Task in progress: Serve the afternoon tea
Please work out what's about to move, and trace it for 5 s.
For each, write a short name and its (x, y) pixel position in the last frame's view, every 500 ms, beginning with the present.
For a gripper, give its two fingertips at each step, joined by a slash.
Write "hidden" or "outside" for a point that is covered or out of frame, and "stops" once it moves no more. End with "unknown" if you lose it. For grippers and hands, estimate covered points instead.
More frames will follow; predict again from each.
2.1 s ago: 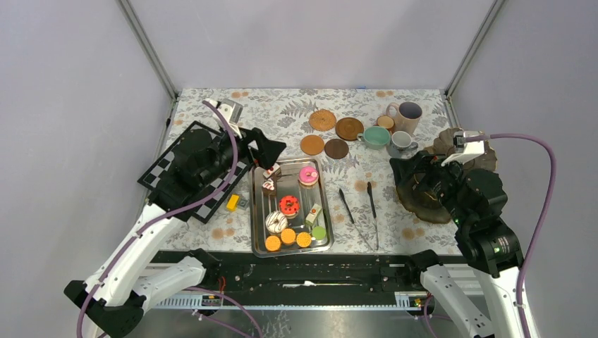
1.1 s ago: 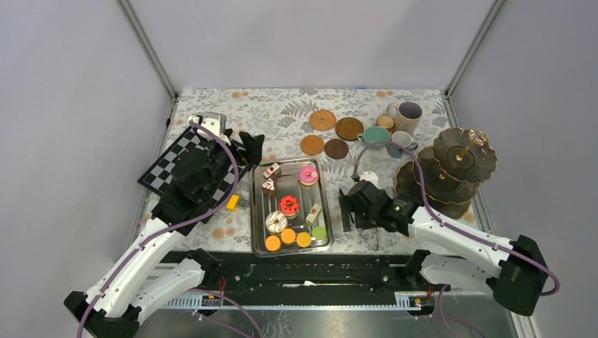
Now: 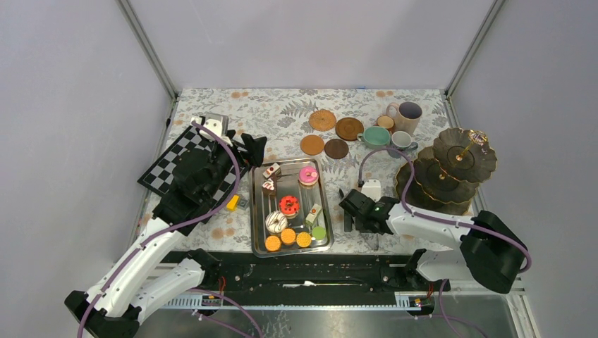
black-tipped metal tongs: (362, 214) (353, 207) (349, 203) (346, 198) (346, 197) (346, 197) (346, 196) (349, 192) (343, 191) (335, 192) (328, 192)
robot's left gripper: (236, 131)/(265, 136) (236, 131)/(266, 137) (238, 131)/(267, 137) (238, 131)/(267, 137) (238, 131)/(267, 137) (239, 131)/(268, 138) (239, 131)/(268, 138) (240, 132)/(269, 138) (249, 121)/(277, 127) (248, 121)/(276, 128) (244, 122)/(273, 129)
robot's right gripper: (352, 225)/(378, 225) (343, 209)/(366, 211) (339, 216)/(365, 214) (337, 211)/(361, 208) (339, 208)/(362, 206) (335, 204)/(360, 202) (337, 201)/(358, 201) (343, 192)/(364, 191) (336, 204)/(357, 198) (328, 204)/(347, 197) (324, 198)/(343, 190)

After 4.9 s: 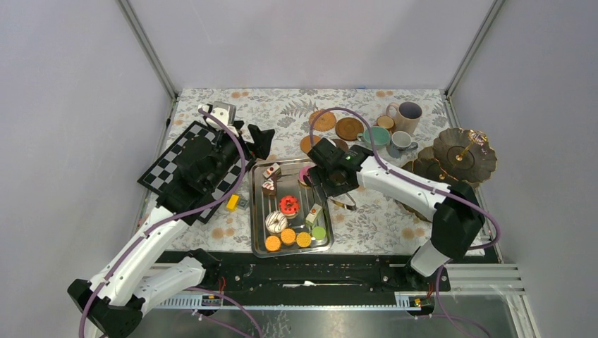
black-tipped metal tongs: (329, 192) (325, 188) (322, 188) (323, 187) (337, 183) (366, 185) (391, 188) (399, 185) (404, 185) stops
pink frosted donut: (308, 176) (308, 176) (308, 176) (308, 175) (323, 163) (362, 157) (393, 160) hidden hidden hidden hidden
robot's right gripper: (324, 199)/(343, 191) (320, 194)/(339, 185) (317, 194)/(336, 185) (318, 194)/(336, 185) (325, 185)/(344, 178) (369, 190)/(388, 193) (383, 190)/(400, 199) (392, 184)/(407, 195) (398, 183)/(411, 195) stops

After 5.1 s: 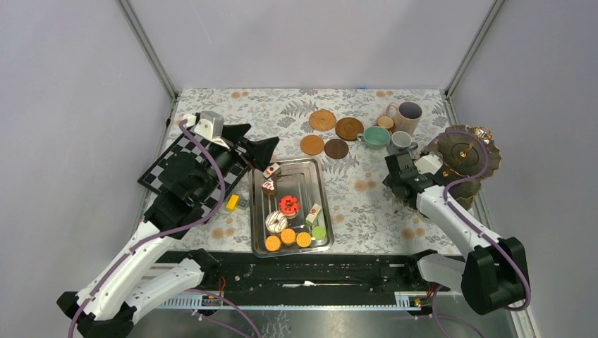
black-tipped metal tongs: (405, 185) (395, 187) (384, 187) (368, 187) (334, 198) (311, 208) (305, 214) (300, 222) (300, 226) (302, 221) (303, 219)
robot's right gripper: (395, 183)/(414, 197) (391, 185)/(411, 197) (372, 189)/(393, 196) (369, 187)/(390, 191) (327, 206)/(346, 200) (309, 218)/(327, 206) (300, 220)/(320, 207) (297, 231)/(317, 218) (296, 233)/(317, 221) (306, 226)/(326, 217) (304, 226)/(325, 215)

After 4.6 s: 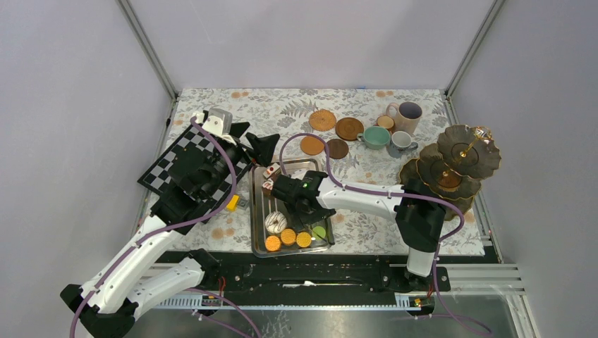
black-tipped metal tongs: (303, 220) (303, 218) (302, 218) (331, 197) (362, 184) (390, 185) (402, 182) stops
robot's right gripper: (306, 226)/(326, 216) (301, 226)/(322, 215) (304, 226)/(323, 216) (302, 213)/(320, 205) (372, 196)/(389, 201) (384, 188)/(397, 198) (393, 179)/(403, 192) (391, 179)/(404, 195) (389, 177)/(404, 192) (390, 177)/(406, 192) (393, 184)/(410, 198)

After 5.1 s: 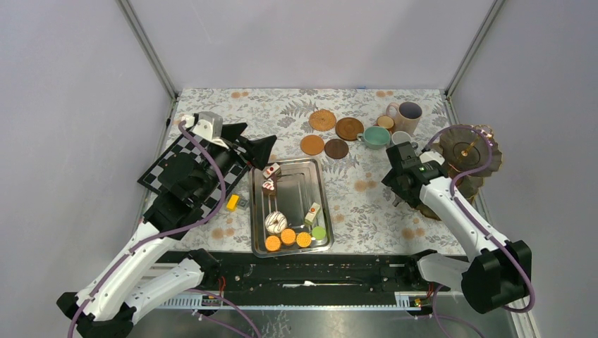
black-tipped metal tongs: (406, 181) (397, 182) (359, 183) (308, 210) (292, 227) (293, 231) stops
robot's left gripper: (247, 124)/(275, 135) (249, 124)/(276, 135) (249, 124)/(277, 135) (239, 124)/(268, 132) stops
robot's right gripper: (392, 185)/(410, 199) (392, 185)/(412, 196) (359, 184)/(379, 186) (304, 215)/(321, 204) (287, 235)/(302, 217) (291, 237)/(305, 218) (290, 238)/(305, 218) (290, 244)/(307, 221) (292, 256)/(307, 234) (290, 252)/(306, 230) (293, 251)/(309, 229)

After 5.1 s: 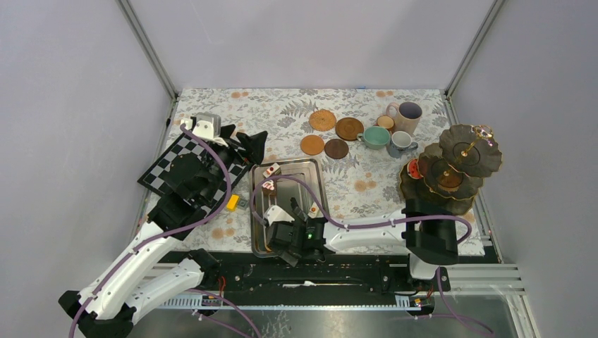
white striped donut: hidden (278, 220) (278, 220) (278, 220) (279, 220) (281, 220) (284, 219) (284, 219) (284, 218) (285, 213) (286, 208)
robot's left gripper: (235, 125)/(265, 131) (237, 112)/(266, 115) (242, 98)/(272, 100) (246, 108)/(276, 113) (240, 107)/(270, 112) stops
robot's right gripper: (292, 251)/(308, 229) (296, 246)/(316, 227) (292, 245)/(312, 229) (292, 245)/(312, 229) (291, 243)/(309, 227) (292, 242)/(309, 226) (298, 242)/(312, 229) (298, 242)/(313, 226) (305, 246)/(318, 229) (304, 249)/(317, 230) (304, 240)/(315, 225)

